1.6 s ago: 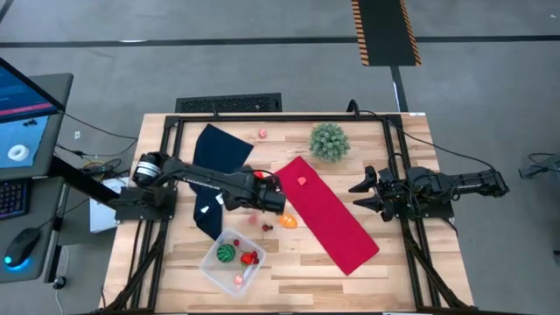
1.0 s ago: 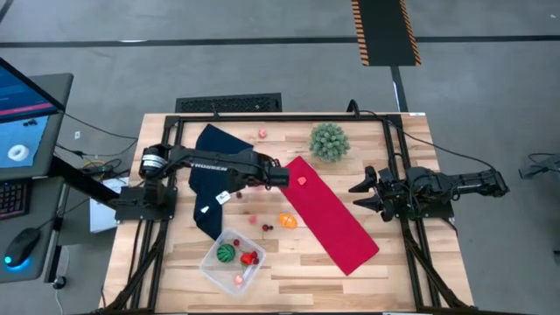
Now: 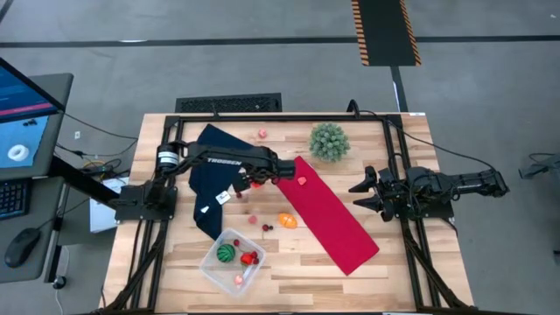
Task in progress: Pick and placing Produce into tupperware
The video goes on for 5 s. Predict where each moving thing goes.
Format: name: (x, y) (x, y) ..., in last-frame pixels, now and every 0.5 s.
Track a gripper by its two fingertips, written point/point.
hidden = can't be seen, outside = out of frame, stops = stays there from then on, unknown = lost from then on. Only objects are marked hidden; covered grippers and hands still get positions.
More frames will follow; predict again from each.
red toy bell pepper: (256, 179) (256, 179) (256, 179) (256, 179) (256, 179) (256, 179) (255, 179) (256, 180) (251, 192) (246, 203) (235, 237)
robot's left gripper: (248, 182)/(264, 176) (244, 182)/(262, 177) (244, 181)/(264, 175) (245, 183)/(265, 177) (246, 183)/(265, 177) (247, 182)/(262, 177) (248, 182)/(262, 178) (249, 182)/(263, 178) (246, 185)/(261, 182) (237, 200)/(253, 202) (226, 235)/(241, 244)

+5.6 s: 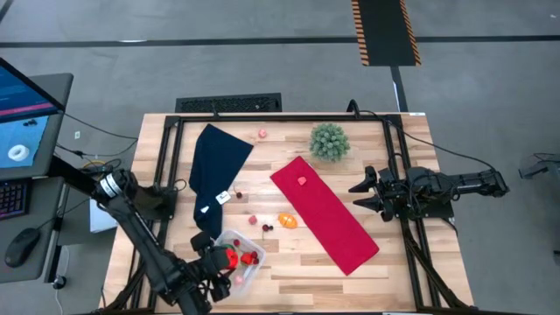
robot's left gripper: (227, 250)/(234, 267) (231, 248)/(237, 265) (234, 244)/(240, 261) (231, 255)/(237, 272) (228, 256)/(235, 275) (233, 251)/(241, 271) (238, 211)/(248, 230) (275, 207)/(275, 227) (247, 175)/(255, 189) (224, 175)/(239, 182) (225, 187)/(242, 190)

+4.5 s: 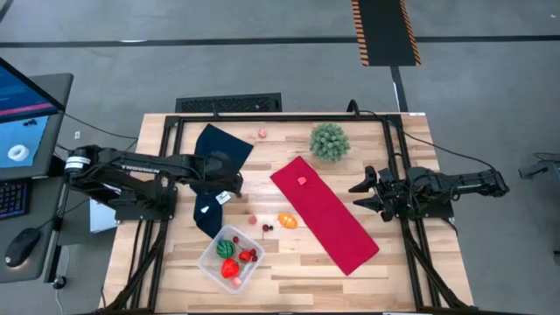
robot's left gripper: (224, 175)/(239, 182) (225, 187)/(242, 190) (226, 187)/(243, 188) (229, 187)/(244, 188) (231, 194)/(245, 196) (232, 195)/(244, 196) (229, 194)/(241, 194) (232, 193)/(245, 197) stops

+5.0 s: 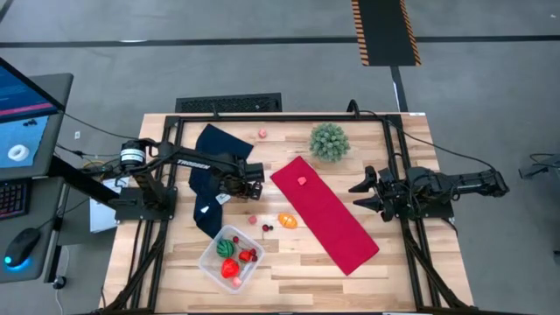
dark red cherry: (239, 194) hidden hidden hidden hidden (234, 254) (235, 256) hidden (235, 256) stops
robot's left gripper: (236, 194)/(243, 196) (237, 194)/(242, 196) (238, 193)/(242, 194) (233, 215)/(237, 216) (233, 234)/(237, 236) (232, 251)/(236, 255) (238, 248)/(241, 253) (247, 228)/(250, 233) (260, 215)/(263, 222) (257, 213)/(264, 220) (250, 211)/(258, 218)

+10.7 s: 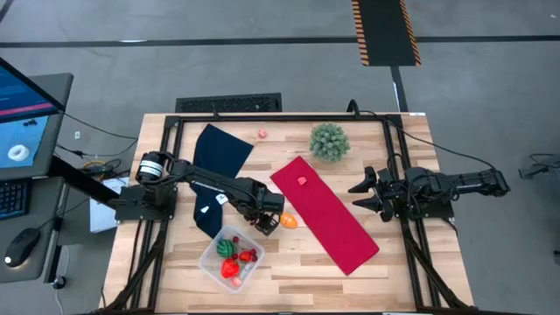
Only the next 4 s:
robot's left gripper: (251, 217)/(261, 226) (254, 215)/(263, 224) (251, 215)/(260, 224) (250, 217)/(257, 223) (256, 214)/(260, 218) (249, 220)/(253, 224) (238, 246)/(241, 251) (240, 247)/(244, 259) (258, 242)/(258, 257)

